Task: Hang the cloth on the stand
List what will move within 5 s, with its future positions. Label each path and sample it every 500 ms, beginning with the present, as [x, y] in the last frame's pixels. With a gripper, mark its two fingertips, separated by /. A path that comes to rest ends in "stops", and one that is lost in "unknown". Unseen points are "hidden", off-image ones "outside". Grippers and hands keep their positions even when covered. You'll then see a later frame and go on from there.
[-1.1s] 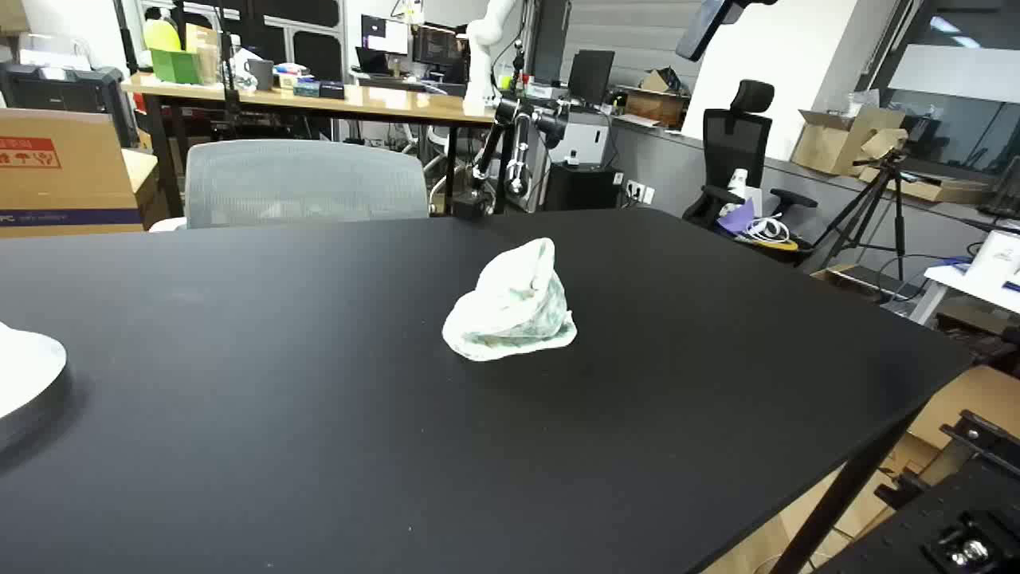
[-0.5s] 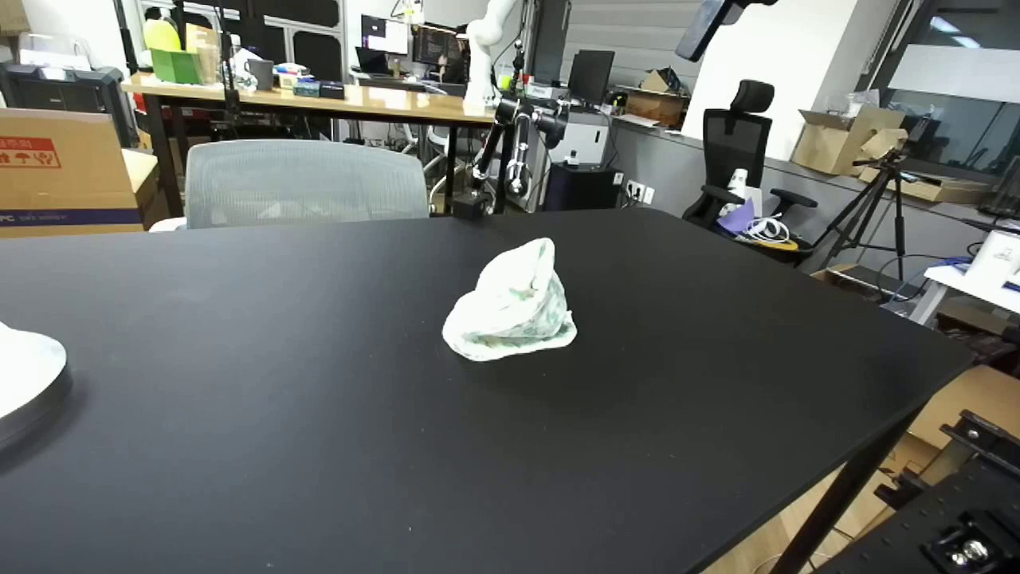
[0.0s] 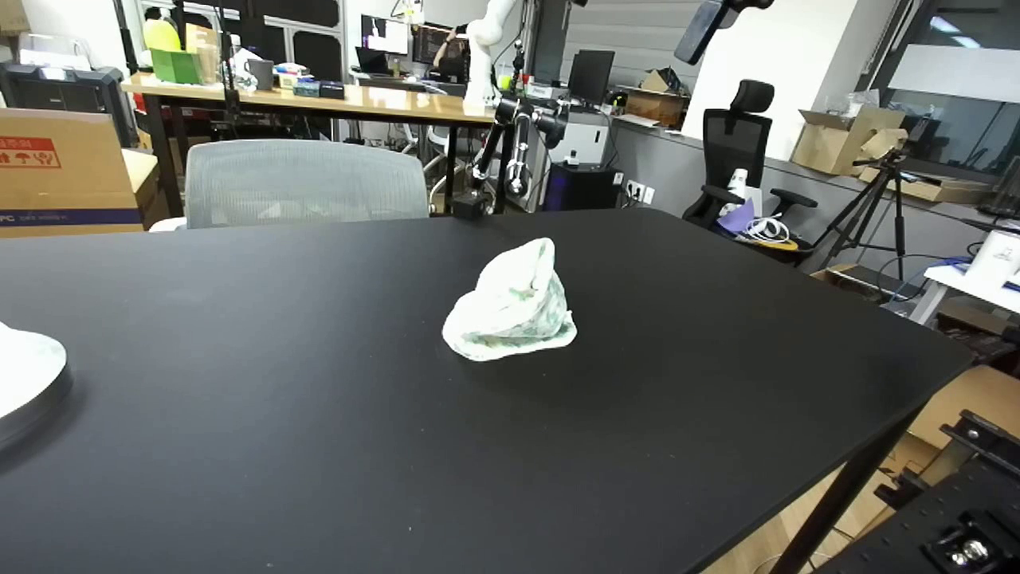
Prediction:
white cloth with green pattern: [512, 308] [512, 308] [512, 308] [512, 308] [512, 308] [512, 308] [510, 302] [491, 255] [467, 164] [488, 137] [501, 142]
black two-finger gripper: [580, 3]/[685, 61] [570, 105]/[654, 119] [548, 171]/[620, 173] [528, 231]/[587, 224] [531, 245]/[575, 239] [534, 258]/[563, 254] [532, 244]/[541, 240] [502, 176]/[510, 173] [485, 83]/[492, 81] [517, 61]/[523, 60] [551, 78]/[558, 80]

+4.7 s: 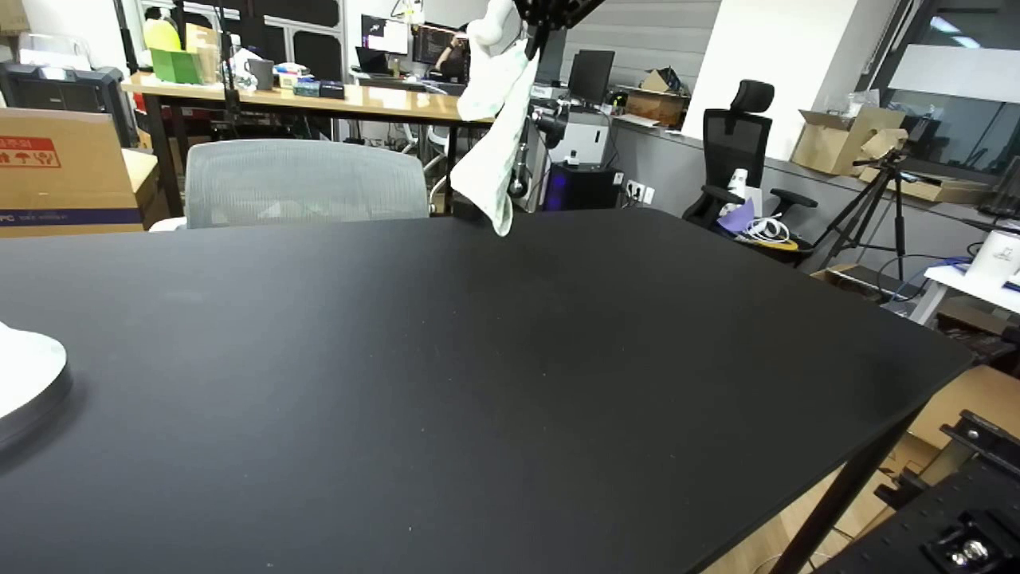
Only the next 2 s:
white cloth with green pattern: [494, 134] [505, 147] [514, 161] [512, 186] [510, 207]
black two-finger gripper: [529, 59]/[535, 59] [562, 88]/[569, 91] [589, 115]/[599, 120] [582, 129]/[613, 139] [577, 140]/[625, 155]

